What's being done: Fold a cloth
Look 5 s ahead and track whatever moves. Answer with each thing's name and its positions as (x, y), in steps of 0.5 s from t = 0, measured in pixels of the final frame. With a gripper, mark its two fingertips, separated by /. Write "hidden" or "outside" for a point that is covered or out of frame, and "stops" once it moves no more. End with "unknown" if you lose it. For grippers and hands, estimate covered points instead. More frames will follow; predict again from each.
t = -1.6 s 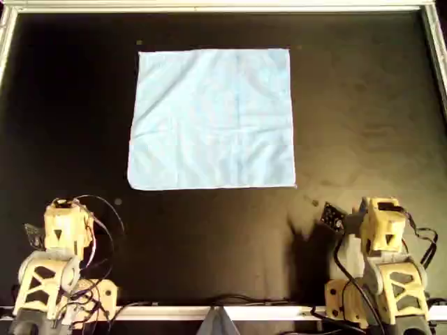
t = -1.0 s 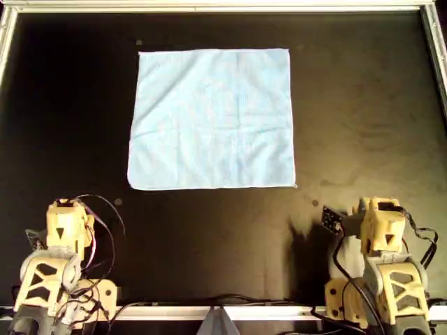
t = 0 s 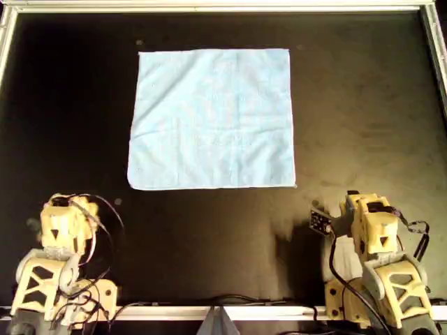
light blue cloth: (213, 120) (213, 120) (213, 120) (213, 120) (213, 120) (213, 120) (213, 121) (214, 122) (214, 128) (216, 135) (219, 129)
left gripper: (94, 214)/(82, 204) (108, 214)/(95, 201) (121, 213)/(107, 196) (128, 203)/(114, 187) (134, 194)/(120, 178) (141, 187)/(128, 173) (145, 184)/(138, 177) (144, 183)/(141, 180) (138, 191)/(135, 188) (134, 197)/(131, 194) (139, 175)/(136, 173)
right gripper: (339, 210)/(351, 193) (316, 204)/(329, 186) (297, 198)/(310, 180) (292, 192)/(303, 174) (287, 186)/(297, 168) (284, 183)/(293, 165) (284, 181)/(291, 167) (286, 179)/(289, 175) (293, 177)/(296, 174) (298, 186)/(300, 182) (301, 167)/(304, 163)

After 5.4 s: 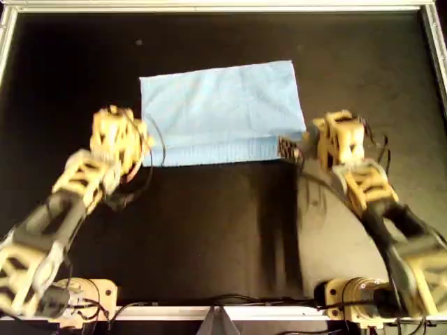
light blue cloth: (222, 117) (223, 110) (223, 106) stops
left gripper: (147, 143)/(144, 140) (149, 120)/(147, 117) (149, 103)/(147, 100) (152, 97)/(149, 94) (151, 94)/(140, 86) (147, 91)/(132, 81) (139, 85)/(124, 75) (132, 106)/(117, 95) (125, 145)/(113, 133) (119, 183)/(108, 171) (119, 189)/(110, 173)
right gripper: (304, 137)/(307, 135) (294, 103)/(297, 100) (287, 87)/(290, 84) (284, 81)/(287, 78) (282, 83)/(290, 73) (282, 81)/(292, 65) (287, 69)/(297, 50) (297, 89)/(308, 69) (312, 129)/(323, 110) (327, 170)/(338, 151) (322, 181)/(332, 164)

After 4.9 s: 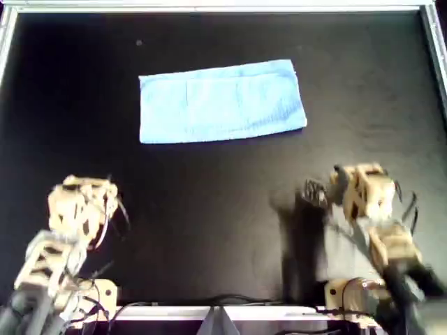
light blue cloth: (221, 104) (221, 104) (221, 104) (221, 104) (221, 104) (221, 104) (221, 104) (222, 112) (223, 126) (223, 140) (221, 147)
left gripper: (117, 193)/(108, 178) (131, 171)/(117, 154) (143, 155)/(129, 140) (149, 146)/(135, 130) (153, 141)/(142, 124) (155, 139)/(147, 124) (154, 136)/(149, 129) (152, 145)/(149, 140) (150, 160)/(147, 156) (148, 176)/(144, 171) (147, 182)/(141, 173)
right gripper: (328, 186)/(338, 167) (300, 165)/(310, 148) (293, 143)/(305, 128) (290, 134)/(301, 119) (288, 131)/(298, 116) (287, 129)/(296, 116) (289, 125)/(294, 118) (293, 132)/(296, 129) (298, 148)/(301, 144) (303, 164)/(306, 160) (300, 173)/(305, 165)

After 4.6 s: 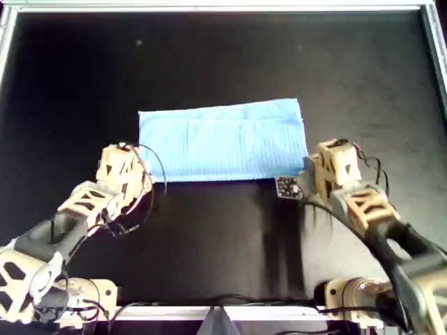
light blue cloth: (223, 143) (221, 148) (218, 152) stops
left gripper: (147, 179)/(144, 174) (147, 182)/(140, 173) (146, 186)/(136, 171) (139, 196)/(127, 178) (117, 187)/(105, 167) (108, 185)/(96, 166) (101, 185)/(91, 167) (94, 185)/(86, 168) stops
right gripper: (304, 167)/(307, 163) (298, 174)/(305, 165) (293, 181)/(303, 166) (302, 193)/(313, 174) (342, 179)/(354, 159) (340, 183)/(350, 164) (326, 191)/(335, 173) (312, 199)/(320, 182) (304, 195)/(311, 180) (296, 188)/(302, 175) (294, 185)/(303, 170)

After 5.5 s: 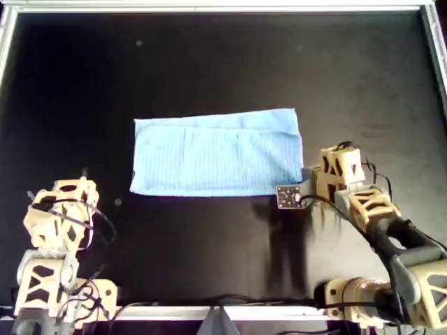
light blue cloth: (219, 155) (220, 154) (210, 155) (192, 153) (181, 155) (178, 157) stops
right gripper: (300, 179)/(302, 175) (300, 176)/(302, 172) (268, 167)/(270, 163) (202, 156)/(204, 151) (158, 160)/(160, 156) (146, 178)/(147, 171) (147, 185)/(145, 173) (186, 167)/(185, 152) (279, 112)/(284, 93) (331, 117)/(341, 98) (357, 164)/(369, 146)

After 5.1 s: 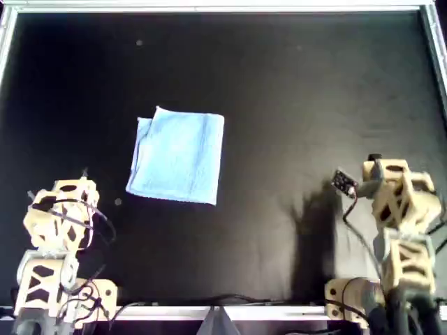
left gripper: (93, 185)/(85, 168) (93, 185)/(85, 168) (96, 197)/(91, 184) (97, 218)/(94, 214) stops
right gripper: (362, 173)/(375, 156) (381, 162)/(391, 147) (366, 179)/(374, 170) (361, 190)/(366, 185) (353, 204)/(356, 200) stops

